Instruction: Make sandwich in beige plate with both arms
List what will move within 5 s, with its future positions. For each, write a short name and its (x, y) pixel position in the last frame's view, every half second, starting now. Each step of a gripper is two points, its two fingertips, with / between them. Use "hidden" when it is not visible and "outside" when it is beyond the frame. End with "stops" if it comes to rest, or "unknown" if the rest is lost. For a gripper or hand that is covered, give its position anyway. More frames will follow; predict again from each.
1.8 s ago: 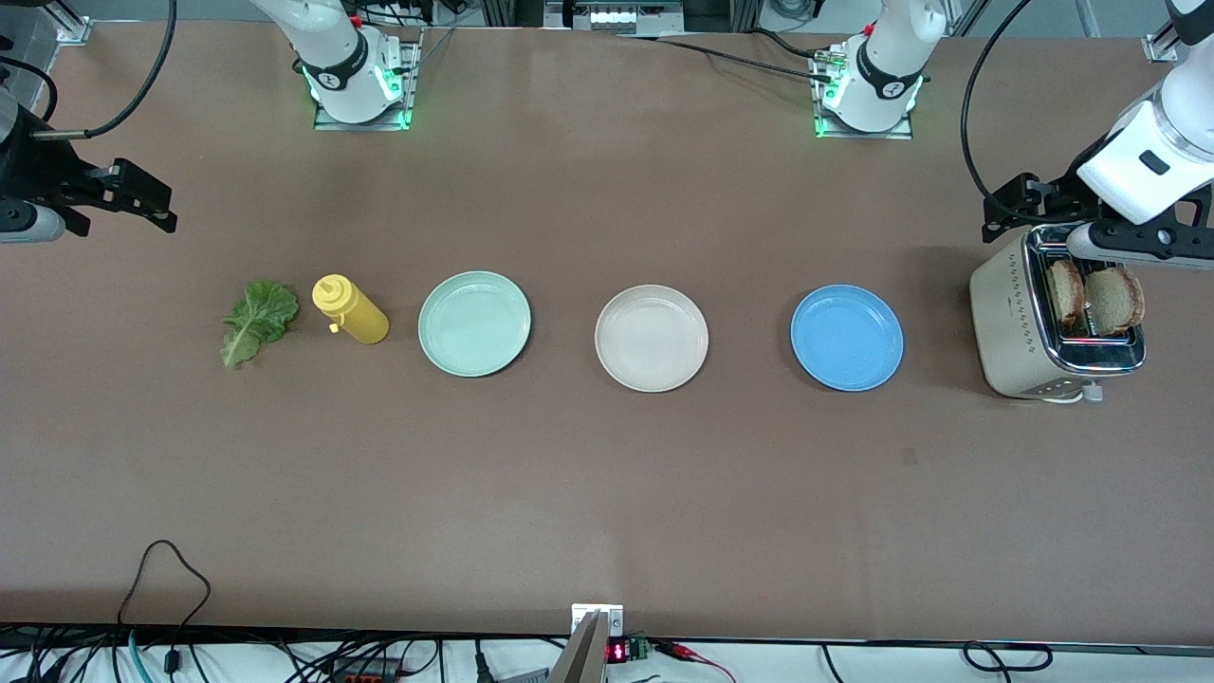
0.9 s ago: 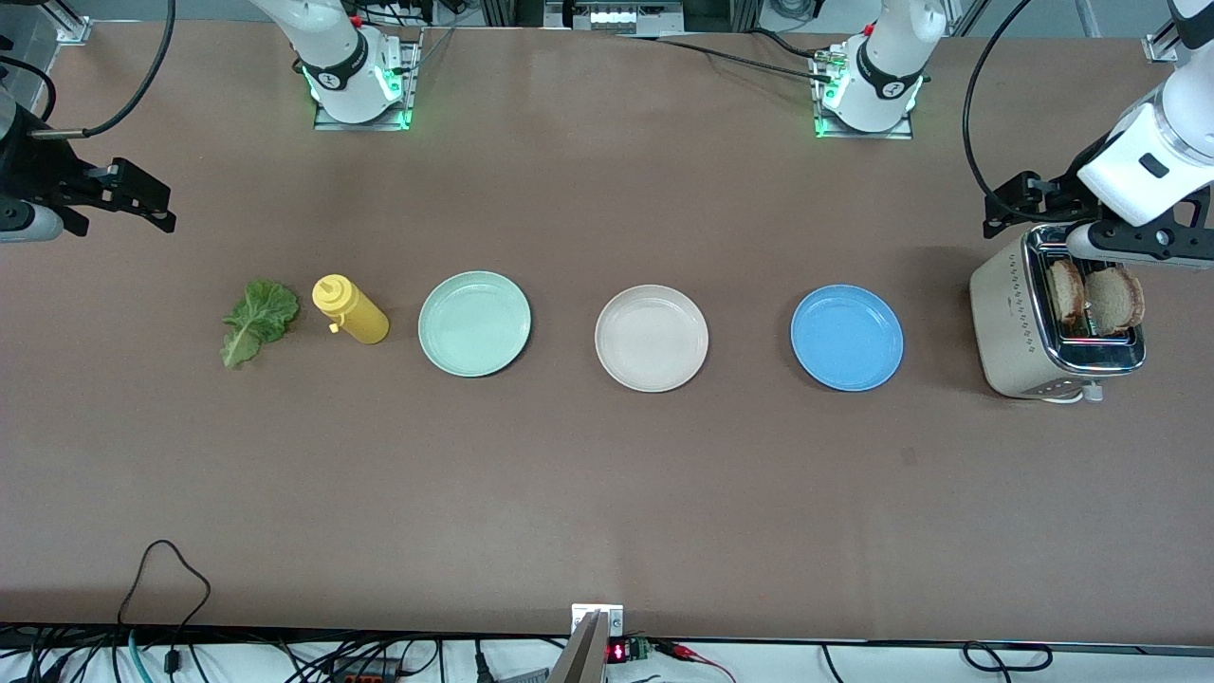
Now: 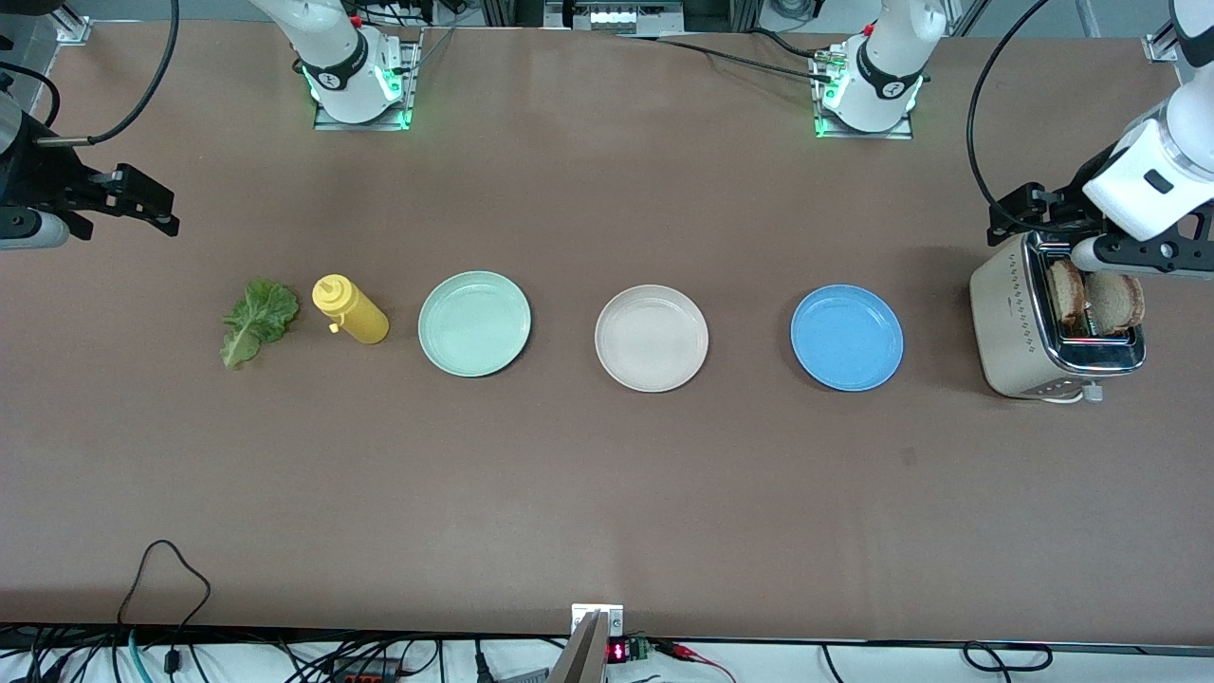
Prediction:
bread slice: (1066, 292) (1066, 292) (1066, 292) (1066, 292) (1066, 292) (1068, 288) (1031, 276) (881, 296) (727, 331) (671, 338) (662, 336)
robot's left gripper: (992, 239)/(1066, 245) (1008, 259)/(1076, 258) (1060, 273)/(1132, 274) (1048, 298)/(1111, 301) (1049, 288)/(1079, 289) (1070, 284)/(1076, 284) (1065, 247)/(1071, 248) (899, 281)/(903, 283) (730, 327)/(733, 328) (672, 320)/(675, 321) (658, 321)/(660, 322)

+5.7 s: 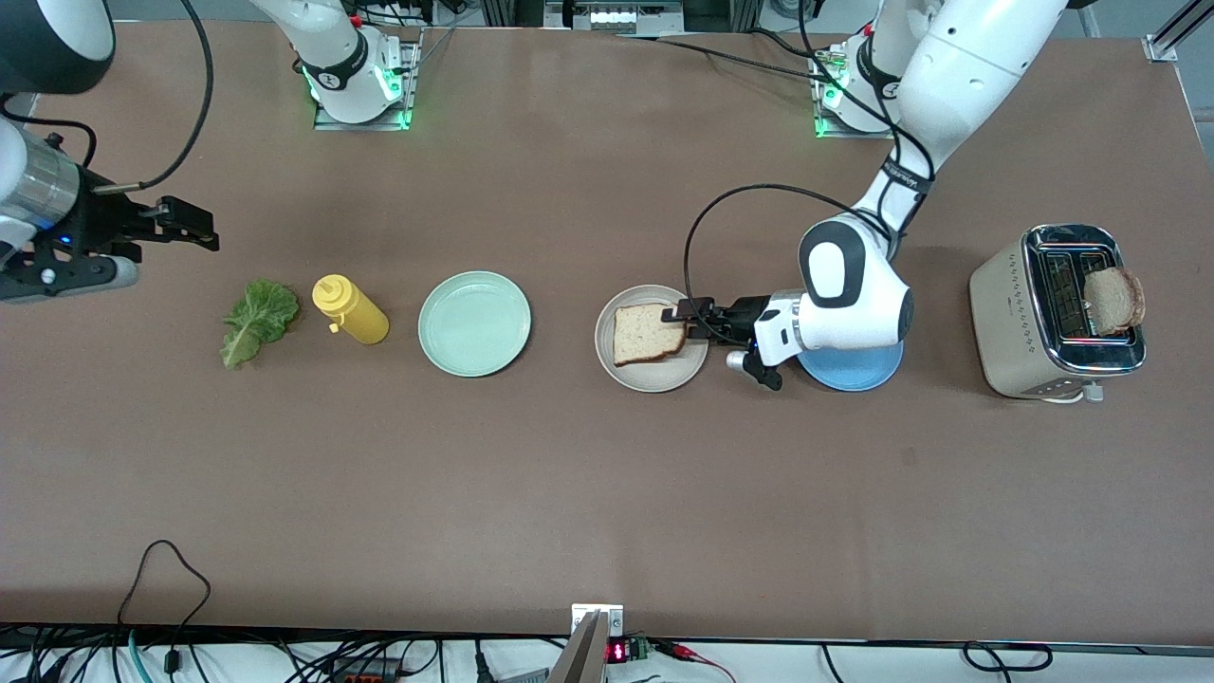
robot's left gripper: (664, 317)/(687, 332) (703, 311)/(736, 339) (795, 300)/(838, 331) (874, 296)/(925, 328) (932, 283)/(994, 316) (985, 274)/(1055, 304) (1022, 251)/(1098, 261) (1012, 238)/(1087, 248) (994, 236)/(1069, 248) stops
robot's right gripper: (141, 255)/(212, 245) (152, 284)/(213, 257) (153, 297)/(198, 262) (155, 308)/(181, 264) (211, 314)/(222, 262) (273, 332)/(280, 279) (313, 343)/(322, 293) (340, 337)/(348, 289) (359, 338)/(366, 291) (375, 331)/(378, 298) (381, 344)/(385, 314)

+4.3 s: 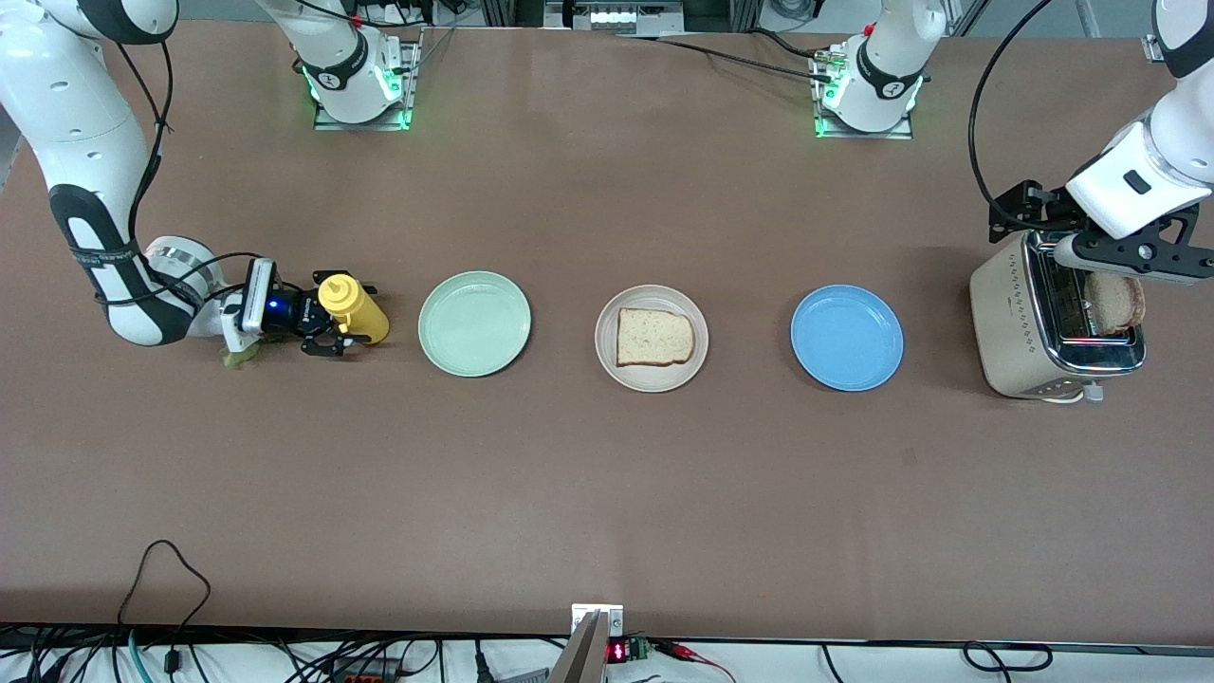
yellow mustard bottle: (353, 309) (357, 317) (358, 344) (397, 365) (447, 377) (507, 366) (545, 348) (566, 330) (574, 318) (562, 322) (543, 334)
robot's right gripper: (370, 336)/(375, 292) (381, 335)/(384, 306) (384, 366)/(387, 334) (401, 387)/(404, 360) (453, 398)/(458, 374) (502, 389)/(507, 366) (553, 369)/(558, 349) (569, 354)/(571, 335) (567, 344)/(565, 326) (565, 346)/(563, 329) (556, 356)/(557, 339)

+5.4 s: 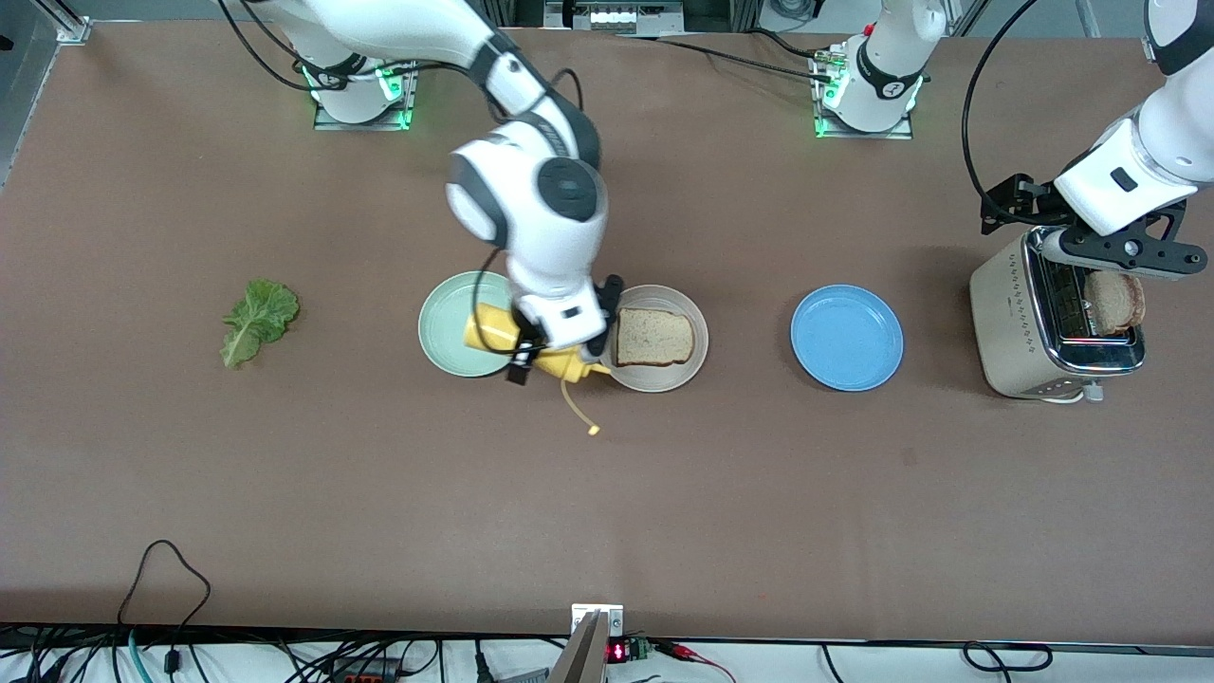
yellow mustard bottle: (529, 343) (450, 356) (374, 354) (306, 344) (277, 323) (298, 316) (334, 320) stops
robot's right gripper: (522, 369)/(529, 349) (437, 378)/(448, 353) (388, 371)/(395, 343) (325, 366)/(327, 338) (311, 344)/(313, 318) (324, 329)/(327, 305) (361, 331)/(363, 310) (367, 330)/(369, 306) (362, 339)/(366, 299) (340, 348)/(347, 299) (306, 345)/(314, 296)

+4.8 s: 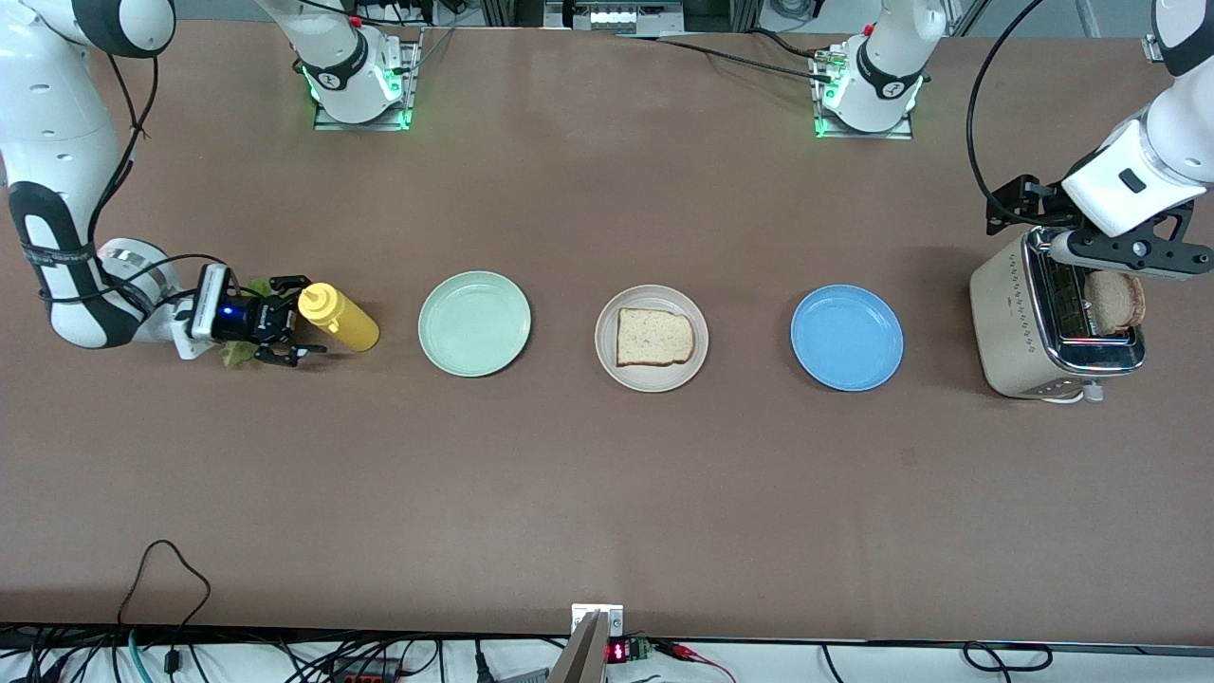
robot's right gripper: (325, 346)/(333, 297) (284, 342)/(292, 292) (235, 338)/(241, 285) (169, 348)/(178, 289) (136, 368)/(153, 307) (105, 350)/(143, 295) (124, 321)/(176, 296) (156, 321)/(209, 320) (164, 322)/(216, 325) (190, 333)/(240, 340) (204, 334)/(249, 341)

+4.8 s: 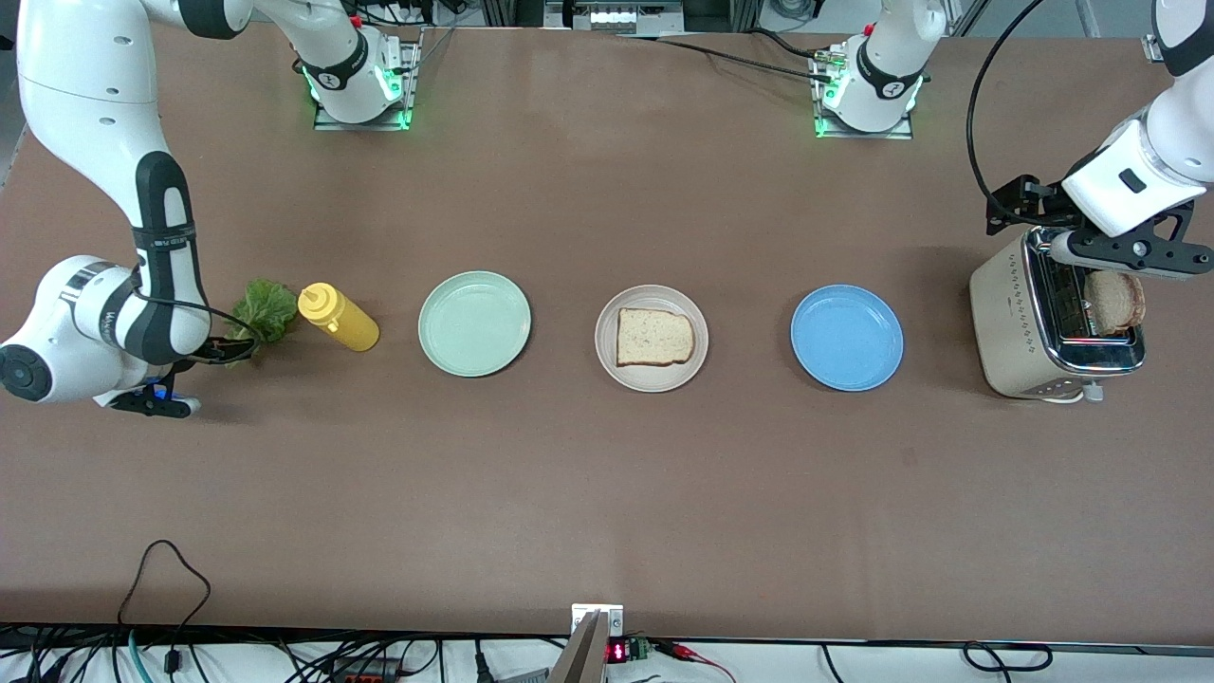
green lettuce leaf: (258, 319) (256, 319) (254, 320) (248, 313) (252, 293) (303, 281) (384, 271) (482, 281) hidden (595, 328) (627, 344)
robot's right gripper: (198, 337)/(246, 344) (211, 338)/(244, 343) (228, 343)/(230, 343) (214, 340)/(216, 340) (219, 314)/(221, 313) (278, 306)/(280, 305) (377, 282)/(379, 280) (486, 283)/(487, 281) (579, 307)/(580, 305) (617, 330)/(618, 328) (642, 344)/(643, 343)

